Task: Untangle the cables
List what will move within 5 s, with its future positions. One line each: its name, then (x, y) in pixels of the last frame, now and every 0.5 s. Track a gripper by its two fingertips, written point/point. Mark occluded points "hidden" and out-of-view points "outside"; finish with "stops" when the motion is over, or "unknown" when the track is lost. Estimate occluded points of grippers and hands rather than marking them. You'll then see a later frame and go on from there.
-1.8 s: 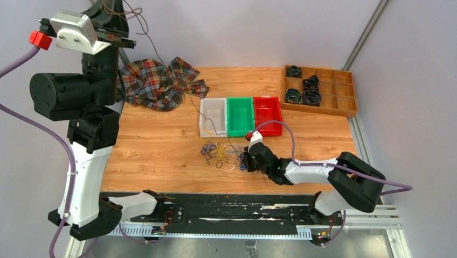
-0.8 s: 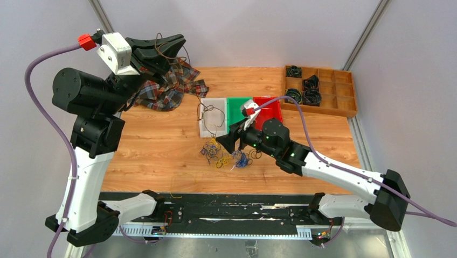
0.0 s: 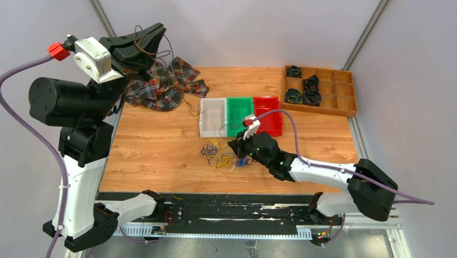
brown cable: (179, 81) (177, 77) (176, 74) (175, 71) (155, 51) (183, 84) (203, 108) (206, 110) (212, 101) (222, 92) (222, 91)
yellow cable: (209, 158) (210, 158) (211, 159) (212, 159) (214, 168) stops
robot's left gripper: (164, 25)/(164, 25) (144, 10)/(144, 10) (158, 18)/(158, 18) (163, 22)/(163, 22) (140, 5)/(140, 5) (192, 52)/(192, 52) (210, 86)/(210, 86) (210, 89)/(210, 89) (203, 90)/(211, 97) (185, 103)/(204, 116) (164, 105)/(184, 112)
robot's right gripper: (228, 142)/(229, 142) (238, 158)/(245, 155) (206, 135)/(217, 123) (201, 128)/(201, 128) (224, 152)/(225, 151) (220, 136)/(233, 124) (214, 120)/(224, 103) (198, 115)/(204, 105) (212, 96)/(212, 96) (228, 89)/(229, 89) (215, 76)/(215, 76)

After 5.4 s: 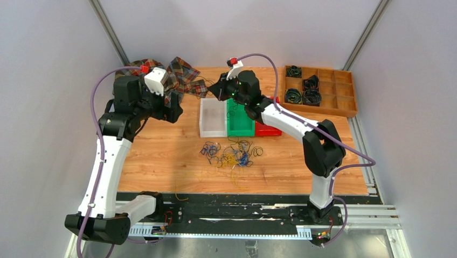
brown cable: (218, 93) (207, 84) (210, 106) (213, 116) stops
robot's left gripper: (162, 102)/(182, 110) (145, 91)/(168, 94) (149, 96)/(171, 100) (150, 95)/(172, 100) (151, 96)/(172, 101) (155, 100)/(175, 107) (159, 101)/(178, 112) (164, 115)/(180, 128) (161, 115)/(177, 128) stops
robot's right gripper: (209, 88)/(209, 88) (201, 68)/(201, 68) (212, 103)/(212, 103) (220, 108)/(221, 108) (215, 115)/(221, 112) (213, 110)/(220, 107) (207, 113)/(209, 112) (208, 116)/(215, 113) (208, 168)/(211, 152) (205, 176)/(201, 162) (199, 163)/(199, 163)

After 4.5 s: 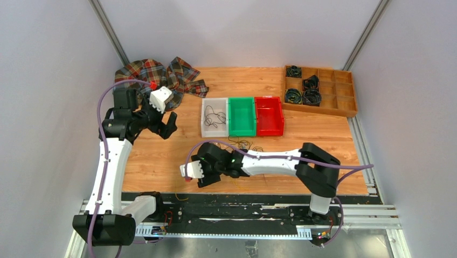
yellow cable: (216, 168) (220, 161) (224, 155) (222, 155) (221, 154) (220, 151) (213, 135) (196, 103) (192, 95) (197, 107) (204, 122)
yellow cable: (231, 163) (231, 163) (231, 163) (230, 164) (229, 165) (230, 164) (226, 164) (222, 171) (222, 174) stops
robot's left gripper: (160, 114)/(177, 127) (159, 113)/(176, 125) (166, 109)/(181, 126) (183, 122)/(193, 142) (189, 126)/(196, 142) (195, 130)/(195, 130) (197, 111)/(197, 111) (184, 78)/(184, 78) (174, 58)/(174, 58) (189, 89)/(189, 89) (198, 104)/(198, 104)
robot's right gripper: (206, 177)/(202, 161) (199, 165)/(199, 164) (199, 134)/(199, 134) (200, 138)/(200, 138) (198, 138)/(198, 138) (202, 136)/(203, 134) (199, 136)/(201, 131) (208, 146)/(211, 143) (217, 154)/(221, 149) (222, 127)/(229, 113) (203, 137)/(208, 119)

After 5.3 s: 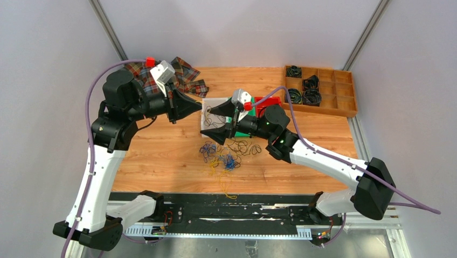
yellow cable: (207, 123) (224, 123) (245, 118) (266, 113) (269, 114) stops
robot's left gripper: (202, 106)/(202, 106) (206, 107)/(206, 107) (185, 96)/(202, 108) (181, 99)/(199, 112) (181, 100)/(199, 113) (181, 100)/(198, 113) (181, 99)/(198, 113) stops
robot's right gripper: (201, 130)/(207, 111) (201, 114)/(201, 113) (236, 89)/(237, 88) (266, 83)/(267, 83) (269, 99)/(269, 98) (270, 113)/(270, 113) (266, 120)/(272, 119) (266, 109)/(273, 107) (267, 113)/(269, 112) (267, 119)/(276, 118) (262, 85)/(275, 83)

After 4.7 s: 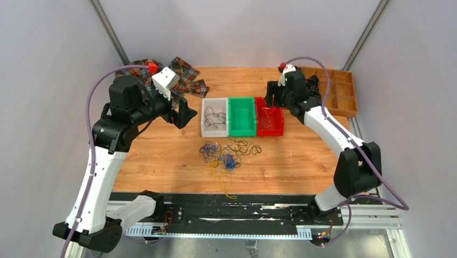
robot's right gripper: (266, 100)/(279, 98) (259, 91)/(271, 88) (254, 89)/(262, 86) (257, 91)/(257, 91) (263, 87)/(263, 87) (263, 104)/(263, 104) (261, 109)/(262, 109) (260, 105)/(268, 103) (262, 99)/(269, 97) (271, 114)/(271, 114) (268, 116)/(269, 116)

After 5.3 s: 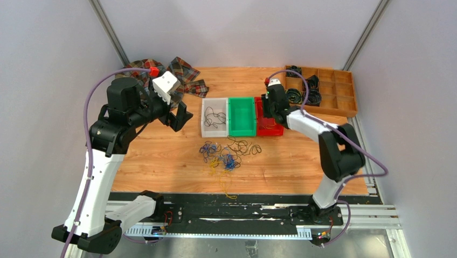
robot's left gripper: (175, 97)/(193, 114) (182, 114)/(197, 129) (175, 116)/(191, 127) (175, 115)/(191, 127) (172, 124)/(188, 133) (182, 135)/(194, 143) (195, 139)/(202, 147) (201, 141)/(205, 149) (204, 140)/(208, 144) (205, 138)/(209, 140) (205, 138)/(205, 138)
robot's right gripper: (264, 111)/(269, 110) (232, 132)/(243, 127) (218, 152)/(222, 147) (217, 154)/(223, 147) (212, 150)/(214, 148) (217, 153)/(218, 153) (210, 149)/(210, 148) stops

